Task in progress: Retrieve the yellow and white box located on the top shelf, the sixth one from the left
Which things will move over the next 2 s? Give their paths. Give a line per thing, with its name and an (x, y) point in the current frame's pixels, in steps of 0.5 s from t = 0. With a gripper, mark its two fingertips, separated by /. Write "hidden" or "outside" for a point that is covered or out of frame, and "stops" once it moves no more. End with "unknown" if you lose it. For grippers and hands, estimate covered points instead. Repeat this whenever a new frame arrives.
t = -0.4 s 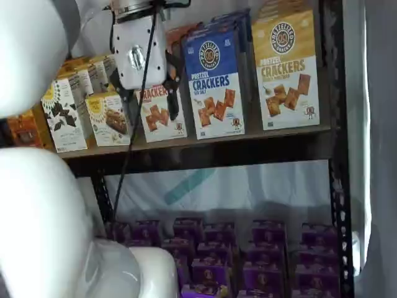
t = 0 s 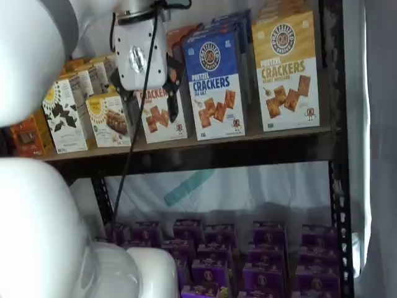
white gripper with black fingers: (133, 127)/(172, 122) (145, 123)/(187, 117) (179, 107)/(219, 97) (206, 92)/(246, 79) (223, 81)/(264, 67)

